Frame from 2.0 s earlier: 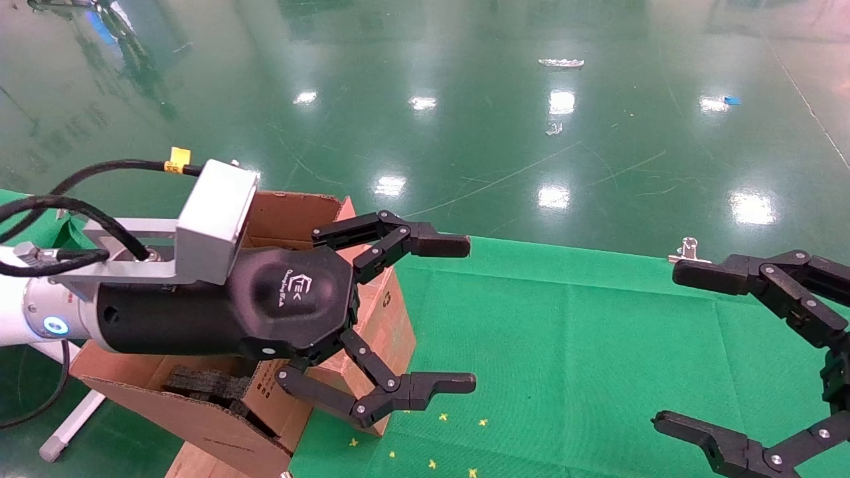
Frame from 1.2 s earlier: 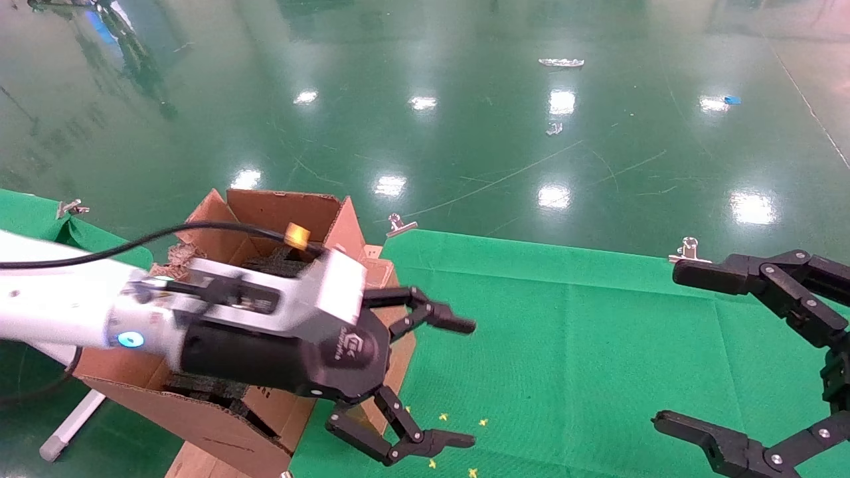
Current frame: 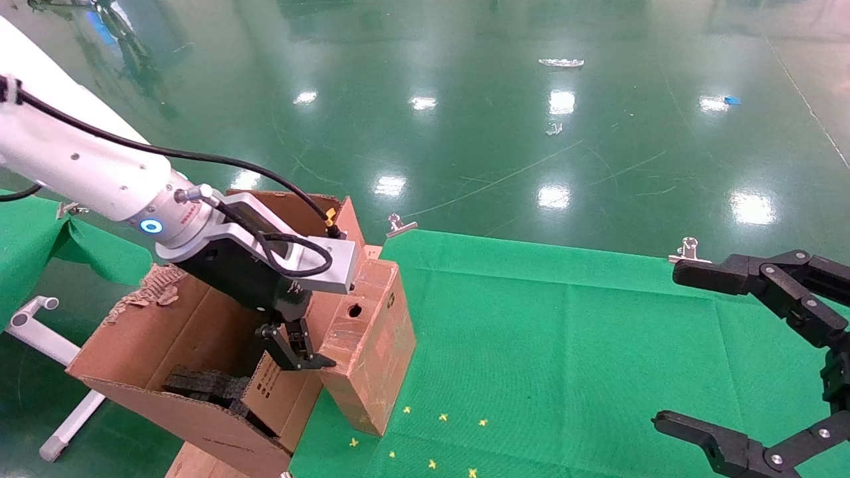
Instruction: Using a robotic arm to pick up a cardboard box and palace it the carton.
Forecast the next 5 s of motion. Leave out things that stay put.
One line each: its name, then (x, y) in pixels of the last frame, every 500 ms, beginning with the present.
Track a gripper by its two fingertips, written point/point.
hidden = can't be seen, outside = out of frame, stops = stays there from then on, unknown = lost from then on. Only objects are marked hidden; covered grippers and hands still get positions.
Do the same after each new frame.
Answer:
small brown cardboard box: (364, 345) (361, 345) (361, 345) (361, 345) (357, 344) (364, 327) (290, 181) (201, 214) (189, 262) (196, 302) (209, 321)
left gripper: (351, 292)/(336, 364) (300, 332)/(368, 323) (309, 337)/(375, 340) (319, 343)/(382, 357) (330, 341)/(369, 353) (332, 317)/(363, 330) (251, 178)/(278, 191) (165, 207)/(190, 219) (162, 257)/(189, 267) (179, 300)/(208, 309) (199, 321)/(228, 329)
right gripper: (673, 272)/(653, 421) (673, 272)/(653, 421) (671, 274)/(651, 418) (669, 275)/(649, 416) (653, 289)/(636, 387) (641, 312)/(632, 353) (639, 327)/(634, 338) (639, 329)/(635, 336) (646, 312)/(636, 358) (654, 291)/(638, 386) (666, 277)/(647, 411)

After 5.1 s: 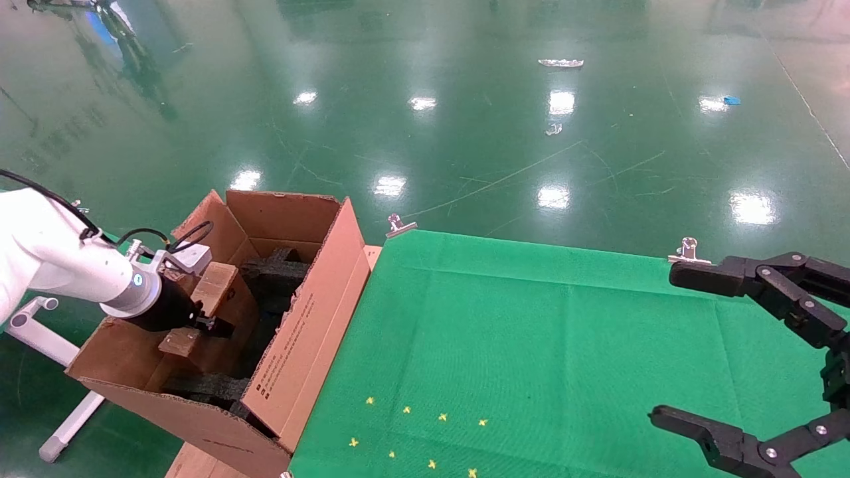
small brown cardboard box: (212, 323) (214, 320) (218, 324) (223, 329) stops
left gripper: (203, 323)/(232, 331) (184, 318)/(224, 326) (187, 270)/(230, 279) (195, 212)/(239, 221) (221, 169)/(265, 182) (316, 190)/(354, 218) (400, 211)/(431, 261) (443, 231)/(459, 332) (469, 244)/(475, 376) (470, 245)/(475, 380) (470, 247)/(475, 384)
right gripper: (669, 275)/(649, 416) (673, 273)/(653, 420) (673, 272)/(653, 421) (673, 272)/(653, 421) (673, 272)/(653, 421) (673, 272)/(653, 421) (673, 272)/(653, 421) (673, 272)/(653, 421) (669, 276)/(650, 414) (659, 285)/(642, 397) (649, 294)/(634, 379)

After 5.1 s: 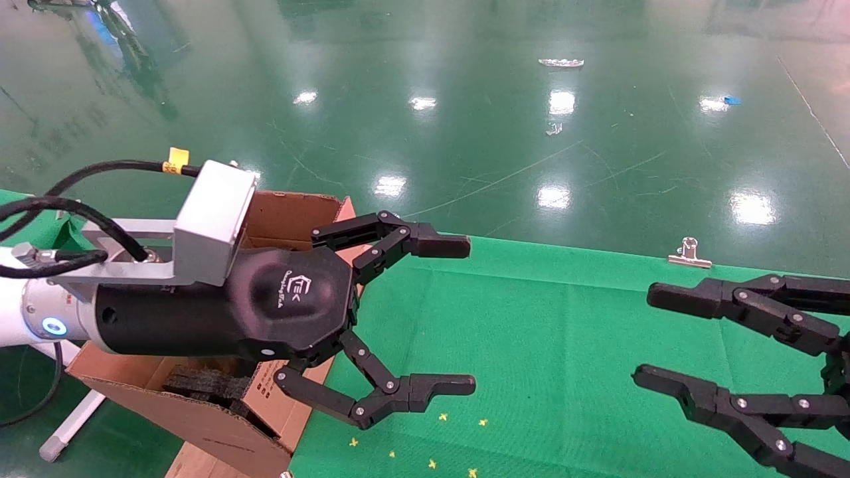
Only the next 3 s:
right gripper: (647, 296)/(632, 376) (640, 318)/(632, 346) (639, 321)/(633, 344) (647, 299)/(634, 371) (662, 280)/(643, 403) (672, 273)/(652, 419) (673, 272)/(653, 421)

